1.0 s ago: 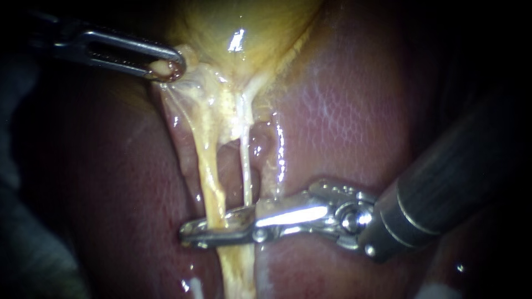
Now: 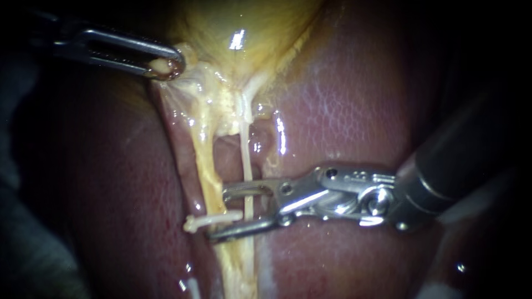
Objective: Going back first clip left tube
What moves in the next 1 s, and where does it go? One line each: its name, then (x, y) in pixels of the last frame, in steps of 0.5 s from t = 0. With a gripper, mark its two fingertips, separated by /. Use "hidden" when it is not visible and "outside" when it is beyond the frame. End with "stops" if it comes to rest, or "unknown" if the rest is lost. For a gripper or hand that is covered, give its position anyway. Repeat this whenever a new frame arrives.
left gripper: (183, 63)/(177, 73) (182, 63)/(176, 73) (190, 71)/(184, 82)
right gripper: (213, 194)/(209, 238) (293, 145)/(294, 201) (323, 140)/(323, 196)

